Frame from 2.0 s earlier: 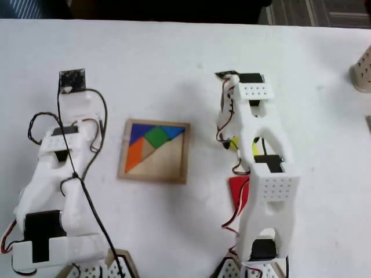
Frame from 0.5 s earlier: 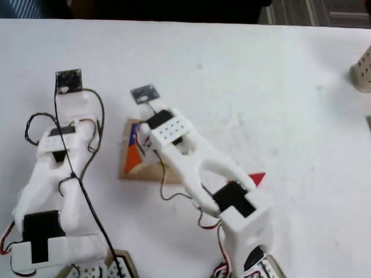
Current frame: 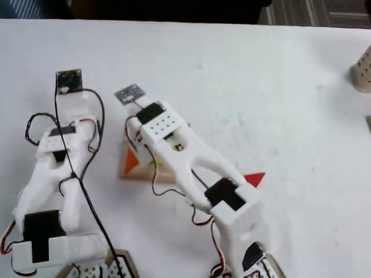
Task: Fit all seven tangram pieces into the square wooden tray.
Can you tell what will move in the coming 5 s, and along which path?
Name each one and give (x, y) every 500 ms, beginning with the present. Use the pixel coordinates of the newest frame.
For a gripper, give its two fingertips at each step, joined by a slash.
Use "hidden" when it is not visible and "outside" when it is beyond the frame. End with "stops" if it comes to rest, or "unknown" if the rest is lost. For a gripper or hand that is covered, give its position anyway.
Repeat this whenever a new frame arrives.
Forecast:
yellow triangle: (170, 151) (169, 153) (168, 154) (168, 154) (168, 154) (168, 154) (168, 154) (167, 154) (164, 155) stops
left gripper: (81, 141)/(88, 141) (82, 141)/(89, 141) (111, 143)/(118, 145) (158, 153)/(165, 157) (175, 163)/(182, 167) (174, 168)/(181, 171) (174, 166)/(181, 169) (174, 164)/(181, 167) (173, 159)/(180, 162) (175, 153)/(182, 157) (174, 155)/(181, 159)
right gripper: (157, 158)/(180, 147) (187, 161)/(218, 146) (240, 177)/(273, 169) (269, 196)/(300, 193) (269, 203)/(300, 199) stops

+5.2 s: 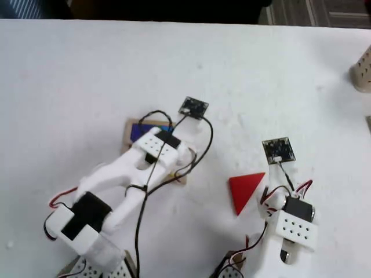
yellow triangle: (161, 157) (159, 158) (160, 158) (165, 156) (170, 154) (176, 150) (183, 133) (192, 111) (192, 112) (191, 114) (195, 114)
square wooden tray: (155, 152) (155, 152) (155, 152) (155, 152) (155, 152) (157, 149) (165, 136) (176, 122) (176, 123) (177, 124) (183, 128)
left gripper: (172, 158)/(179, 161) (165, 146)/(173, 148) (142, 146)/(150, 148) (149, 151)/(157, 153) (156, 155)/(163, 158) (163, 157)/(170, 159) (173, 141)/(179, 144) (183, 118)/(190, 121) (157, 112)/(164, 114) (132, 106)/(139, 107) (139, 119)/(146, 121)

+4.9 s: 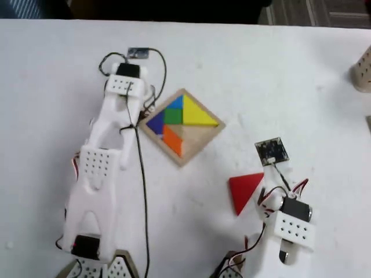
square wooden tray: (182, 127) (187, 130) (187, 130) (187, 130) (188, 130) (194, 128) (197, 127) stops
left gripper: (139, 118)/(145, 119) (143, 127)/(150, 128) (137, 139)/(144, 140) (144, 135)/(153, 136) (149, 134)/(159, 134) (154, 136)/(163, 137) (157, 137)/(166, 137) (172, 120)/(181, 119) (184, 112)/(192, 110) (181, 111)/(190, 111) (149, 121)/(157, 122)
right gripper: (264, 204)/(294, 197) (264, 204)/(294, 197) (264, 204)/(294, 197) (264, 204)/(294, 197) (264, 204)/(294, 197) (264, 204)/(294, 197) (264, 204)/(294, 197) (264, 204)/(294, 197) (264, 204)/(294, 197) (269, 203)/(300, 199) (270, 194)/(301, 191)

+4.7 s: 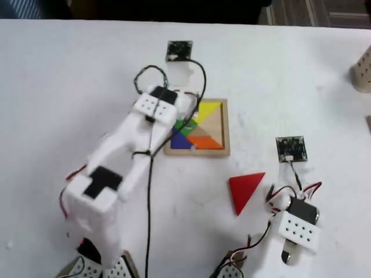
yellow triangle: (198, 109) (198, 109) (198, 109) (198, 109) (198, 119) (197, 128) (193, 143) (192, 146) (192, 146) (189, 144) (179, 142)
square wooden tray: (197, 127) (197, 127) (197, 127) (197, 127) (194, 137) (190, 146) (184, 159) (183, 162) (183, 162) (181, 161) (174, 160)
left gripper: (179, 112)/(188, 112) (128, 127)/(137, 129) (83, 161)/(91, 160) (84, 174)/(92, 173) stops
right gripper: (272, 202)/(302, 200) (268, 188)/(300, 185) (236, 137)/(264, 131) (206, 107)/(231, 102) (208, 112)/(233, 108) (209, 118)/(234, 113) (205, 128)/(230, 123) (211, 132)/(236, 126) (224, 165)/(248, 159) (227, 166)/(251, 161) (217, 154)/(241, 148)

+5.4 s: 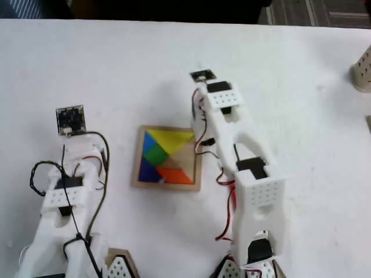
red triangle: (244, 190) (244, 190) (244, 190) (244, 190) (242, 180) (239, 163) (235, 152) (232, 151) (243, 152) (248, 148) (248, 148)
right gripper: (208, 143)/(232, 136) (223, 162)/(247, 155) (239, 180)/(263, 174) (250, 194)/(274, 188) (246, 181)/(269, 175) (243, 164)/(266, 158) (235, 154)/(258, 148) (219, 154)/(243, 147) (231, 162)/(255, 156) (252, 167)/(276, 164) (236, 167)/(261, 162)

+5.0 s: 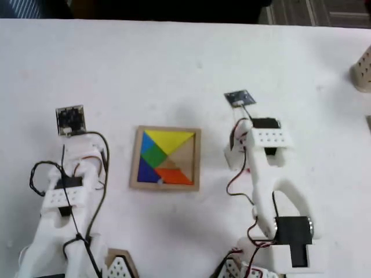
red triangle: (248, 148) (250, 147) (253, 147) hidden (253, 147) (253, 147) (253, 147) (253, 147) (255, 152) (245, 148) (215, 150)
right gripper: (236, 167)/(261, 162) (248, 174)/(272, 171) (259, 172)/(283, 171) (235, 156)/(262, 151) (233, 152)/(261, 147) (234, 152)/(262, 147) (234, 152)/(262, 147) (237, 152)/(262, 146) (238, 156)/(264, 150) (226, 152)/(253, 145) (198, 158)/(223, 147)

